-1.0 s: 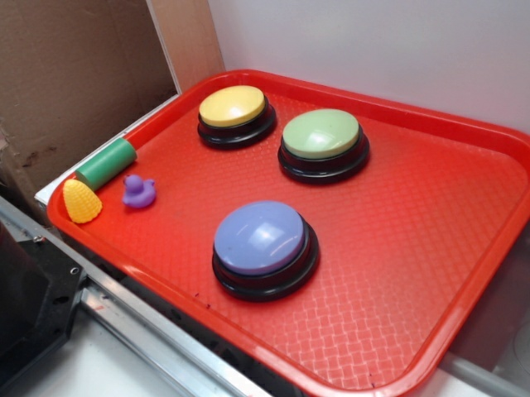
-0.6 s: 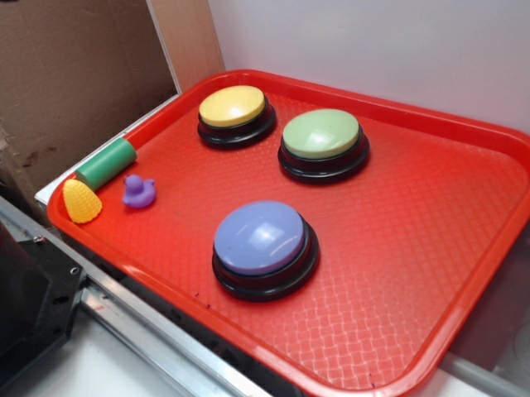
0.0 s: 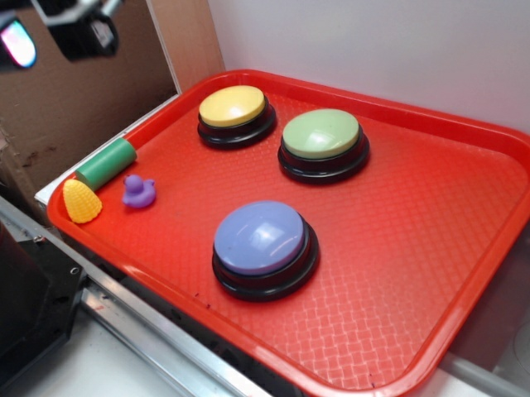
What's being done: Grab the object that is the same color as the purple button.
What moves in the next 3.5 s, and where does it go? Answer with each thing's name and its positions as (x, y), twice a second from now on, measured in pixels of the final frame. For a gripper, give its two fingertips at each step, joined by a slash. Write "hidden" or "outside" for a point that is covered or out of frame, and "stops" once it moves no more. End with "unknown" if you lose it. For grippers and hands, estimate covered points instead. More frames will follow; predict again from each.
purple rubber duck: (139, 192) (139, 192) (139, 192) (145, 187) (150, 183) (152, 177) (139, 131) (125, 42)
robot's right gripper: (30, 59)/(96, 48) (59, 134)/(123, 106) (100, 167)/(158, 141) (120, 193)/(177, 173) (133, 195)/(182, 177) (139, 193)/(175, 180) (132, 152)/(170, 150) (129, 50)/(165, 48)

